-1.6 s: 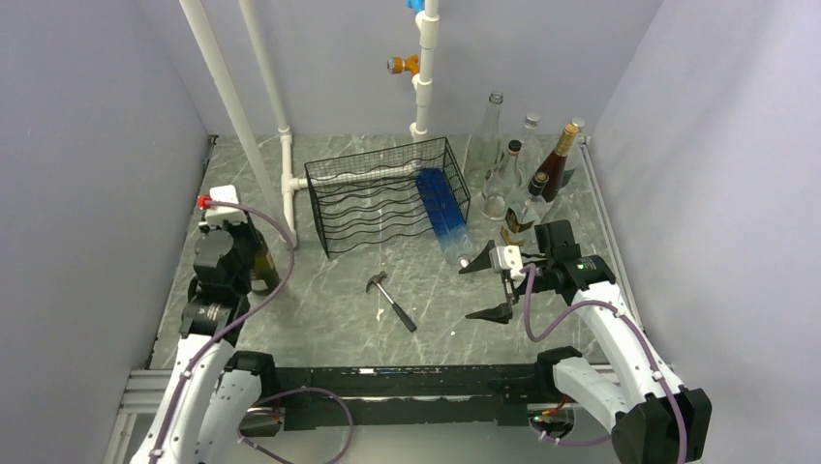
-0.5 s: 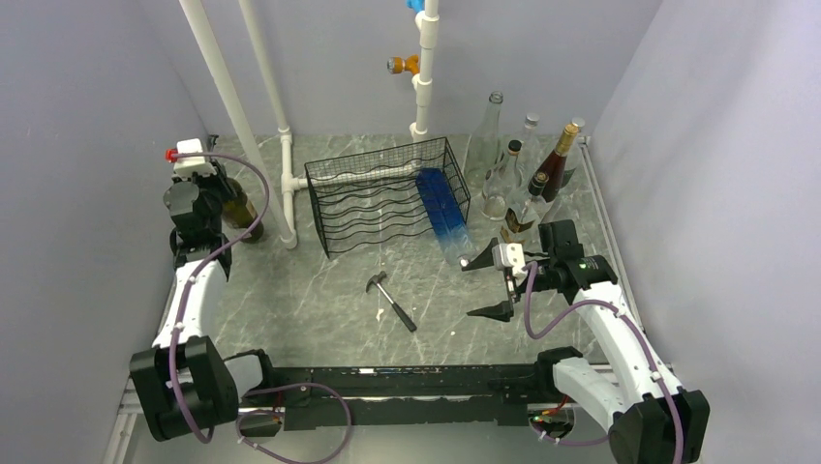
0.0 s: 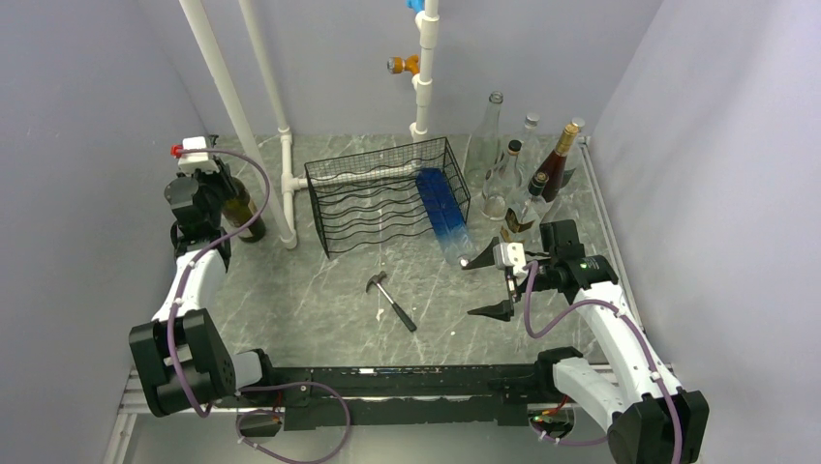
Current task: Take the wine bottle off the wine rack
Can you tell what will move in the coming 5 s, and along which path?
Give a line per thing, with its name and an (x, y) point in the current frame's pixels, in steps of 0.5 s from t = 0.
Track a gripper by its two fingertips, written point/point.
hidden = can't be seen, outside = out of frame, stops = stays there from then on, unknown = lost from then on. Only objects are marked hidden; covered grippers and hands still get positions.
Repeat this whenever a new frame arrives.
robot's left gripper: (214, 166)/(225, 165) (207, 164)/(225, 161) (195, 158)/(223, 153) (177, 176)/(217, 158) (222, 221)/(258, 209) (266, 234)/(301, 236) (282, 231)/(315, 239) stops
robot's right gripper: (468, 311)/(463, 269) (468, 311)/(463, 269) (468, 311)/(463, 269) (469, 312)/(464, 268) (473, 305)/(471, 263) (477, 293)/(480, 254) (470, 290)/(474, 253) (458, 263)/(473, 231) (440, 247)/(469, 227) (439, 239)/(471, 225) (436, 238)/(466, 226)

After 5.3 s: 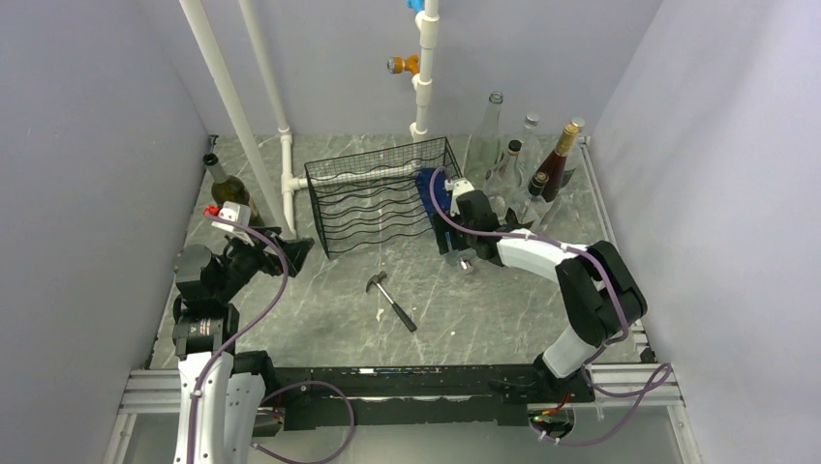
blue square glass bottle: (445, 215) (445, 217) (444, 220) (434, 229) (430, 244) (437, 256) (448, 270) (456, 276) (462, 286) (464, 290) (464, 293)
robot's left gripper: (280, 229)/(311, 239) (280, 229)/(311, 238) (280, 229)/(311, 239) (280, 229)/(311, 239) (282, 228)/(312, 239) (300, 230)/(325, 246) (331, 242)/(350, 265) (390, 269)/(402, 307) (429, 268)/(437, 307) (453, 267)/(459, 306) (469, 275)/(474, 309)
robot's right gripper: (438, 240)/(464, 232) (441, 239)/(464, 232) (442, 241)/(464, 234) (437, 253)/(455, 242) (438, 266)/(454, 251) (451, 275)/(464, 257) (466, 290)/(478, 269) (479, 291)/(485, 267) (490, 300)/(491, 273) stops

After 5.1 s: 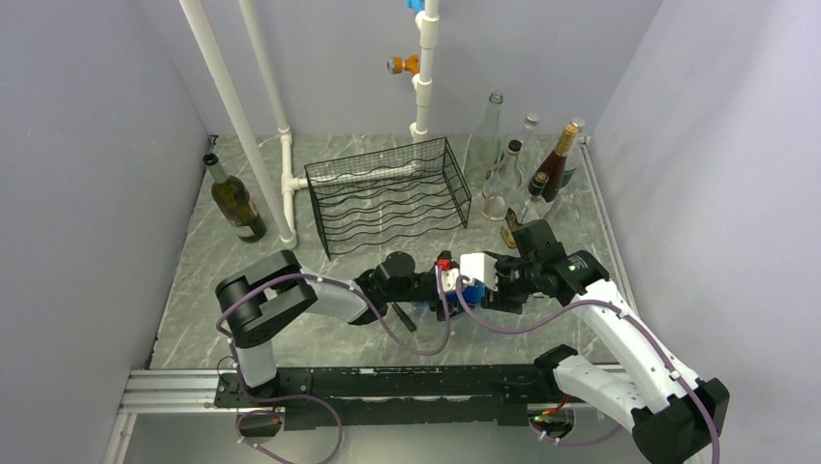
blue square glass bottle: (464, 294) (463, 296) (452, 289) (446, 283) (443, 278) (445, 276) (450, 275) (458, 269) (466, 263) (472, 258) (474, 258)
robot's left gripper: (470, 276)/(474, 307) (471, 281)/(474, 307) (454, 276)/(462, 300) (444, 271)/(454, 294) (438, 266)/(450, 288) (437, 267)/(450, 289) (444, 266)/(458, 288) (453, 258)/(469, 281) (458, 255)/(475, 277) (465, 247)/(483, 269) (467, 249)/(485, 270)
robot's right gripper: (491, 304)/(491, 277) (492, 305)/(491, 278) (487, 287)/(495, 250) (492, 281)/(504, 245) (500, 255)/(521, 227) (505, 241)/(523, 228) (506, 230)/(520, 232) (495, 229)/(507, 232) (487, 225)/(500, 229) (483, 229)/(496, 231) (484, 231)/(493, 231)

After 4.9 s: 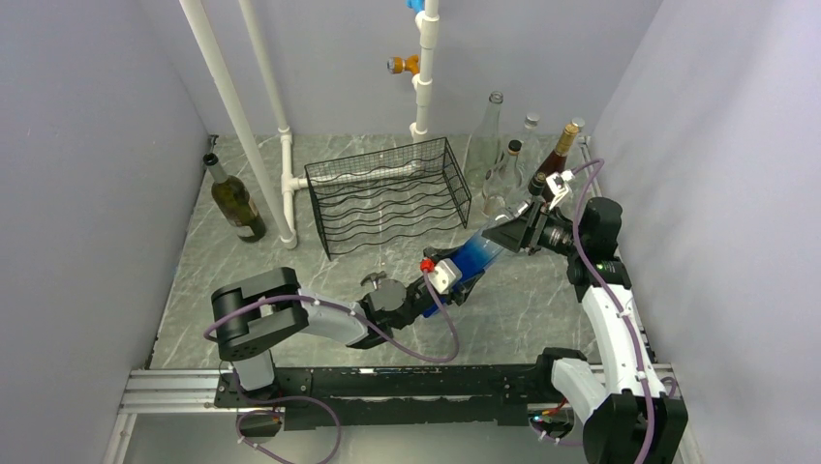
blue square glass bottle: (473, 258) (476, 260) (486, 261) (511, 263) (540, 259) (564, 243) (566, 222) stops
robot's left gripper: (467, 249)/(485, 270) (469, 251)/(489, 275) (467, 250)/(493, 282) (441, 259)/(467, 292) (407, 279)/(433, 307) (389, 281)/(416, 307) (387, 282)/(414, 308) (387, 282)/(414, 308) (387, 283)/(414, 308) (385, 282)/(411, 308) (366, 252)/(397, 278)
robot's right gripper: (484, 231)/(493, 231) (488, 233)/(498, 233) (496, 235)/(509, 232) (513, 240)/(532, 231) (532, 244)/(554, 233) (563, 220)/(588, 213) (569, 197)/(593, 191) (567, 199)/(589, 192) (563, 202)/(592, 190) (572, 184)/(609, 168) (582, 165)/(628, 149)

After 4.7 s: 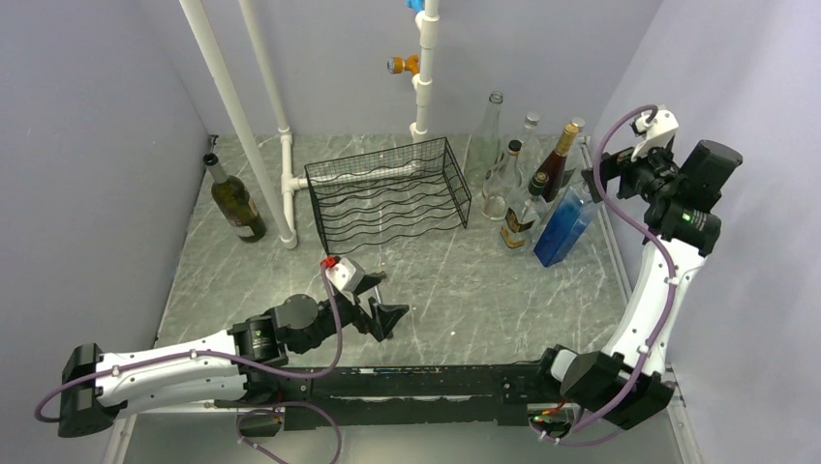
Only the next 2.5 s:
robot's left gripper: (381, 279)/(407, 305) (336, 232)/(371, 250) (266, 236)/(306, 245) (247, 243)/(290, 249) stops
robot's right gripper: (583, 170)/(626, 153) (569, 170)/(612, 154) (546, 175)/(583, 171) (559, 179)/(602, 179) (561, 187)/(605, 188) (560, 189)/(604, 190)

